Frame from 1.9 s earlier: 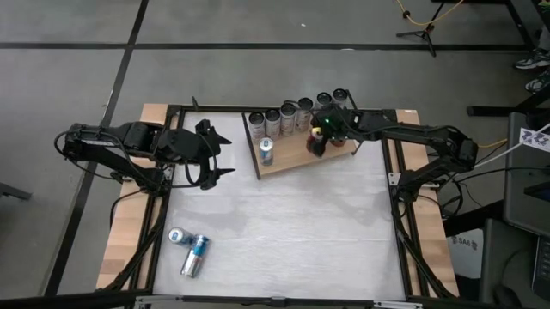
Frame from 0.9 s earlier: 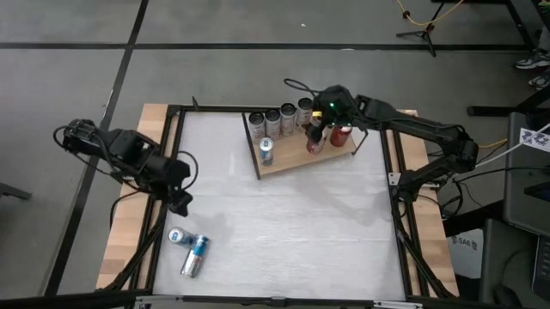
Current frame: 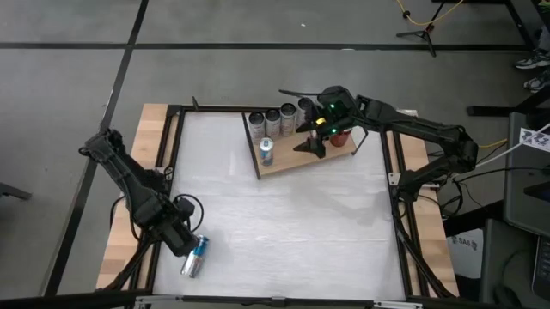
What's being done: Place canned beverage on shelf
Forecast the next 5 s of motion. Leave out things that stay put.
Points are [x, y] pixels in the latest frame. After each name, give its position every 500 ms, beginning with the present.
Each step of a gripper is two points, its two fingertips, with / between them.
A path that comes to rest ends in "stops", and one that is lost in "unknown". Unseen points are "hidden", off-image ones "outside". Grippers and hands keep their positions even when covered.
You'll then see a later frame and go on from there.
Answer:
robot's left gripper: [165, 229]/[184, 244] [166, 227]/[185, 241] [170, 228]/[188, 242] [171, 228]/[189, 242] [171, 230]/[187, 241] [174, 232]/[184, 239] [173, 229]/[184, 237] [181, 215]/[191, 222] [210, 200]/[217, 208] [239, 182]/[239, 194] [250, 177]/[245, 189]
robot's right gripper: [294, 149]/[296, 133] [292, 164]/[291, 146] [292, 174]/[290, 154] [292, 174]/[290, 154] [292, 173]/[290, 154] [292, 173]/[290, 154] [292, 173]/[290, 154] [291, 170]/[290, 150] stops

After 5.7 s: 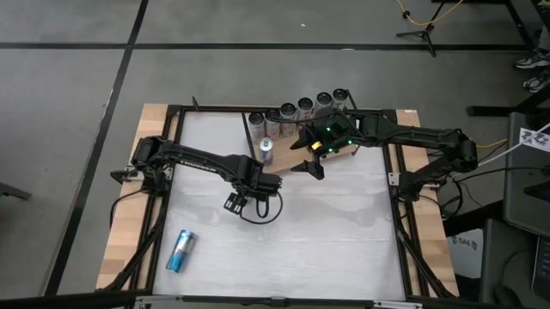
blue and silver can: [180, 251] [174, 249] [169, 247] stops
robot's left gripper: [249, 183]/[242, 197] [249, 183]/[243, 198] [248, 185]/[243, 199] [249, 182]/[242, 200] [247, 176]/[240, 196] [226, 164]/[219, 185] [200, 149]/[194, 172] [190, 145]/[185, 168] stops
robot's right gripper: [291, 169]/[291, 149] [291, 169]/[291, 149] [291, 169]/[291, 149] [291, 169]/[291, 149] [290, 169]/[290, 150] [267, 176]/[270, 152] [240, 196]/[247, 173] [237, 198]/[245, 177] [238, 200]/[246, 180] stops

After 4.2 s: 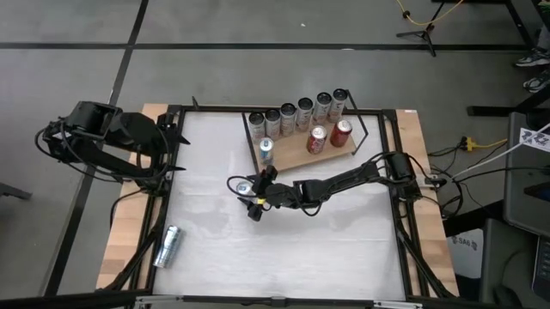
blue and silver can: [246, 192] [246, 192] [247, 192] [257, 183] [272, 168] [285, 155] [285, 151] [287, 150] [284, 149] stops
robot's right gripper: [238, 198]/[247, 178] [238, 198]/[246, 179] [239, 196]/[244, 184] [251, 191]/[255, 179] [270, 171]/[274, 158] [280, 156]/[284, 144] [281, 149]/[285, 139] [284, 148]/[288, 138] [281, 149]/[285, 139] stops

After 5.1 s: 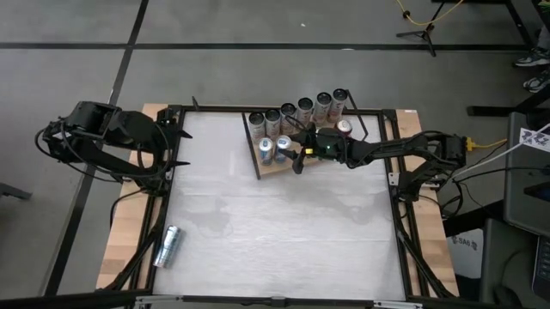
robot's right gripper: [279, 150]/[284, 138] [279, 151]/[284, 138] [276, 149]/[281, 136] [279, 146]/[284, 133] [288, 140]/[293, 125] [303, 126]/[312, 115] [309, 128]/[321, 119] [307, 130]/[319, 120] [305, 133]/[318, 122] [306, 135]/[321, 122] [308, 140]/[324, 128]

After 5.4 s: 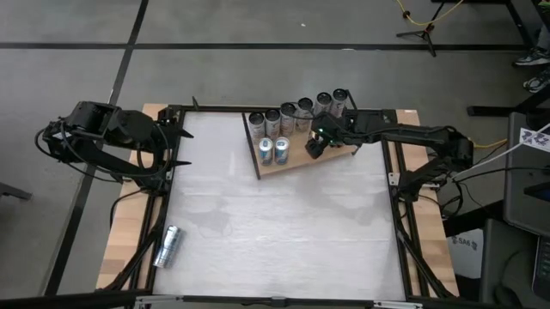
robot's right gripper: [310, 143]/[325, 131] [309, 145]/[325, 133] [306, 142]/[321, 131] [307, 144]/[321, 134] [307, 147]/[318, 135] [311, 144]/[318, 132] [316, 144]/[321, 130] [322, 137]/[327, 124] [322, 139]/[328, 125] [322, 139]/[328, 124] [325, 134]/[332, 118]

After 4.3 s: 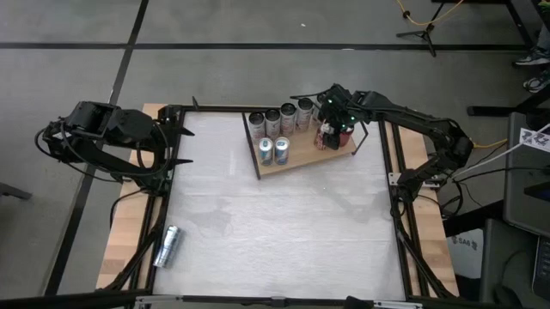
blue and silver can: [168, 246] [168, 246] [168, 246] [168, 246] [168, 246] [168, 246] [168, 246] [168, 246] [168, 247] [173, 250] [199, 245]
robot's left gripper: [195, 136]/[193, 160] [194, 137]/[194, 160] [183, 165]/[184, 182] [172, 194]/[180, 207] [164, 214]/[178, 225] [161, 225]/[177, 235] [164, 228]/[180, 239] [166, 230]/[182, 242] [167, 232]/[182, 243] [173, 235]/[185, 242] [197, 233]/[208, 238]
robot's right gripper: [322, 139]/[328, 124] [323, 137]/[329, 121] [320, 138]/[328, 123] [297, 167]/[300, 149] [298, 185]/[300, 164] stops

